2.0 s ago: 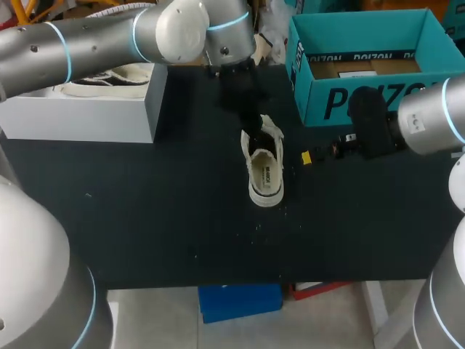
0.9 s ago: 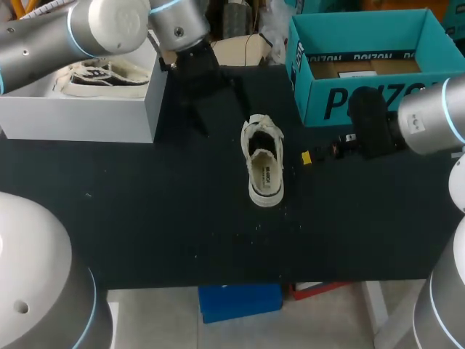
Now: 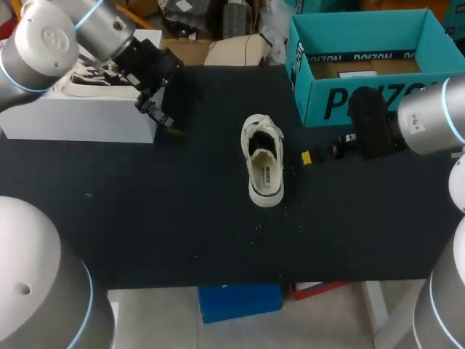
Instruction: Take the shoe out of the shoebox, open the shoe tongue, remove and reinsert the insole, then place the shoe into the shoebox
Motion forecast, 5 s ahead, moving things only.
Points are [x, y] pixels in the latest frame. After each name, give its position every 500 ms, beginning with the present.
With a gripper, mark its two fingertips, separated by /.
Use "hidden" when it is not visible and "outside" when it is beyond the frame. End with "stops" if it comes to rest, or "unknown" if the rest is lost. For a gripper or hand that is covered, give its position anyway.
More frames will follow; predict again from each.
robot's left gripper: [205, 102]/[186, 130] [186, 101]/[181, 128] [181, 101]/[188, 127] stops
robot's right gripper: [304, 159]/[331, 154] [304, 159]/[331, 154] [304, 159]/[331, 154] [304, 159]/[331, 154] [304, 162]/[331, 155] [296, 156]/[328, 150] [284, 147]/[320, 139] [276, 140]/[312, 135] [272, 143]/[298, 139] [273, 147]/[289, 145] [274, 150]/[287, 149]

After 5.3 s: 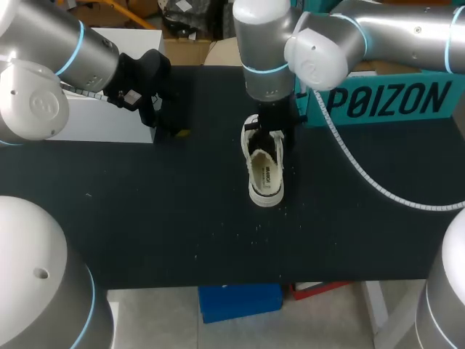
white and black canvas sneaker: [263, 161] [263, 161] [265, 155] [274, 129] [288, 97] [296, 88] [316, 78] [341, 45] [367, 36] [378, 40] [382, 47]
robot's right gripper: [273, 154]/[285, 152] [272, 160]/[282, 159] [278, 161]/[279, 161] [289, 138]/[289, 138] [306, 89]/[307, 89] [311, 78]/[311, 77] [324, 71]/[325, 70] [348, 34]/[348, 34] [378, 24]/[378, 24] [393, 26]/[393, 26] [390, 38]/[390, 37]

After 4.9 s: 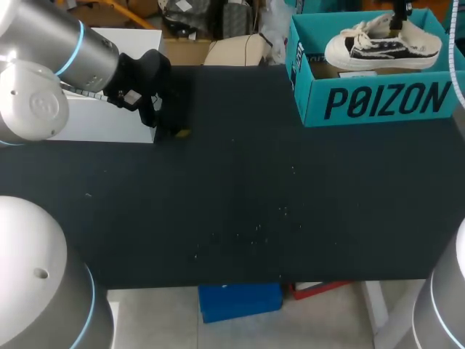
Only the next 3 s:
white and black canvas sneaker: [384, 45] [376, 55] [373, 67] [369, 80] [367, 85] stops
robot's right gripper: [391, 35]/[391, 35] [384, 49]/[384, 48] [378, 61]/[378, 61] [375, 73]/[375, 73] [377, 66]/[377, 56] [377, 52]/[381, 32] [372, 49]/[386, 30]

